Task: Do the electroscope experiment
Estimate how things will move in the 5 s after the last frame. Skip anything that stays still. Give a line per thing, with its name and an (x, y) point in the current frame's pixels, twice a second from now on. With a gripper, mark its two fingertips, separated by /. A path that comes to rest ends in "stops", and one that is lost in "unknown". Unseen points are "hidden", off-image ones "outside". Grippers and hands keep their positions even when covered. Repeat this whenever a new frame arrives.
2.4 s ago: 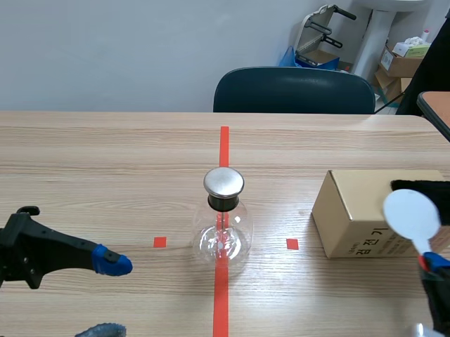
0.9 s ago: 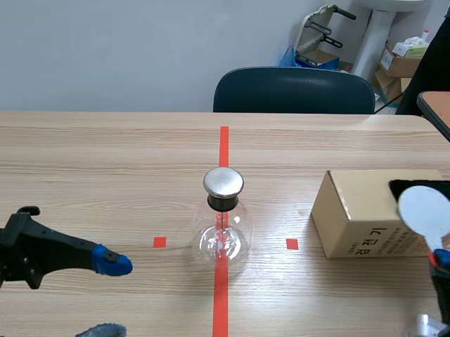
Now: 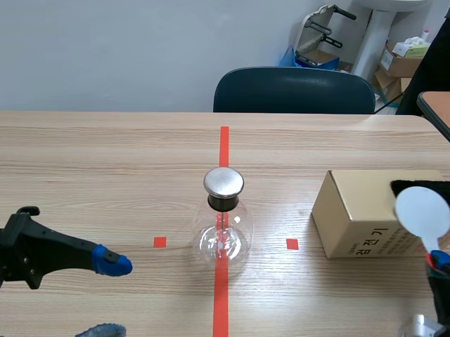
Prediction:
white paddle with red handle: (425, 222) (420, 221) (420, 222) (435, 219) (447, 212) (446, 194) (443, 168) (440, 141) (387, 118) (341, 125) (315, 134)
robot's left gripper: (127, 274)/(121, 326) (128, 274)/(122, 326) (127, 274)/(121, 326) (127, 274)/(121, 326) (128, 270)/(123, 321) (127, 267)/(123, 317) (146, 273)/(147, 306) (165, 280)/(165, 280) (171, 253)/(171, 253) (178, 252)/(178, 252) (180, 248)/(180, 248)
robot's right gripper: (441, 265)/(441, 264) outside outside (438, 264)/(439, 263) (430, 264)/(431, 264) (441, 264)/(442, 263) (449, 263)/(449, 262) outside (391, 151)/(392, 150) (334, 151)/(335, 151) (318, 170)/(319, 169)

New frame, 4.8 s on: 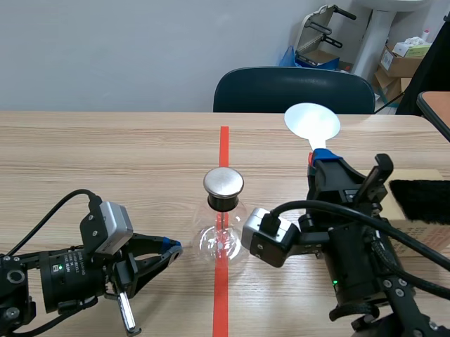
white paddle with red handle: (314, 129) (318, 141) (322, 146) (322, 146) (322, 146) (322, 146) (322, 146) (320, 146) (317, 147) (314, 147) (278, 160)
robot's right gripper: (317, 164)/(318, 163) (323, 175)/(324, 174) (327, 178)/(327, 177) (327, 178)/(327, 177) (327, 178)/(327, 177) (327, 178)/(327, 177) (327, 178)/(327, 177) (325, 178)/(326, 177) (325, 178)/(326, 177) (328, 178)/(329, 178) (293, 193)/(294, 192)

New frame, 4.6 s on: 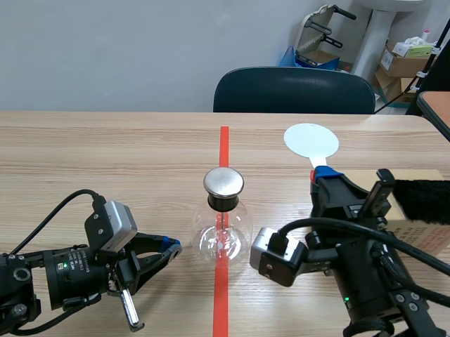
white paddle with red handle: (313, 147) (269, 163) (226, 179) (223, 181) (251, 172) (312, 159) (340, 159) (281, 165) (253, 176) (232, 185) (248, 177)
robot's right gripper: (319, 180)/(320, 179) (286, 195)/(286, 194) (249, 213)/(249, 212) (246, 216)/(246, 215) (263, 206)/(263, 205) (331, 191)/(332, 190) (355, 189)/(356, 188) (295, 198)/(295, 197) (256, 218)/(256, 217) (255, 219)/(255, 218) (269, 210)/(269, 209)

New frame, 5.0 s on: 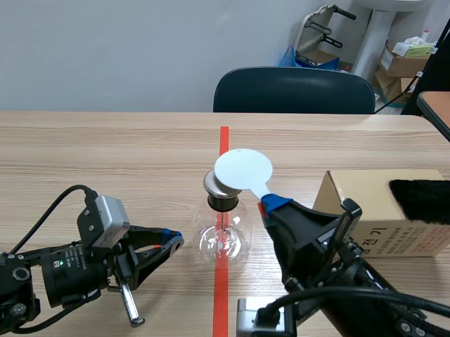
white paddle with red handle: (248, 177) (326, 157) (341, 157) (341, 157) (341, 157) (341, 157) (320, 161) (269, 174) (236, 183) (230, 186) (226, 188)
robot's right gripper: (269, 210)/(269, 209) (334, 189)/(334, 189) (347, 188)/(347, 188) (347, 188)/(347, 188) (347, 188)/(347, 188) (347, 188)/(347, 188) (347, 188)/(347, 188) (290, 200)/(290, 199) (252, 221)/(252, 220) stops

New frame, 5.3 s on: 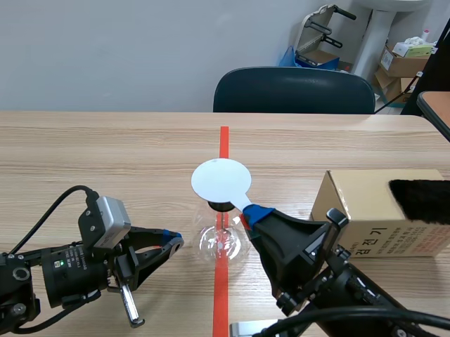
white paddle with red handle: (226, 188) (226, 188) (226, 188) (226, 188) (228, 187) (247, 179) (312, 159) (347, 157) (316, 162) (248, 177) (223, 189)
robot's right gripper: (251, 221)/(252, 220) (251, 221)/(252, 220) (251, 221)/(252, 220) (251, 221)/(252, 220) (251, 221)/(252, 220) (268, 211)/(268, 210) (326, 190)/(326, 190) (358, 188)/(359, 187) (322, 191)/(322, 190) (260, 215)/(260, 214) (248, 224)/(248, 223)

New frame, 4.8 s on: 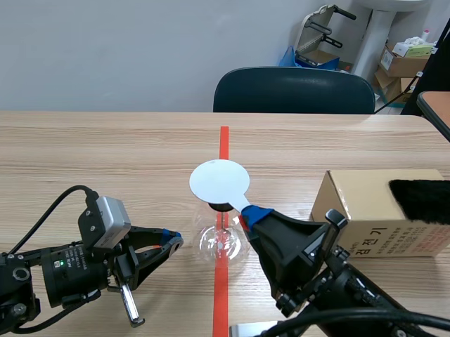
white paddle with red handle: (224, 189) (221, 190) (257, 179) (292, 168) (327, 157) (253, 177) (229, 187) (231, 186) (305, 162) (347, 157) (355, 157)
robot's right gripper: (250, 223)/(250, 222) (249, 223)/(249, 222) (317, 192)/(318, 191) (366, 188)/(367, 187) (331, 190)/(332, 189) (268, 210)/(269, 209) (252, 221)/(252, 220) (256, 218)/(256, 217) (317, 192)/(318, 191) (358, 188)/(359, 187) (358, 188)/(359, 187)

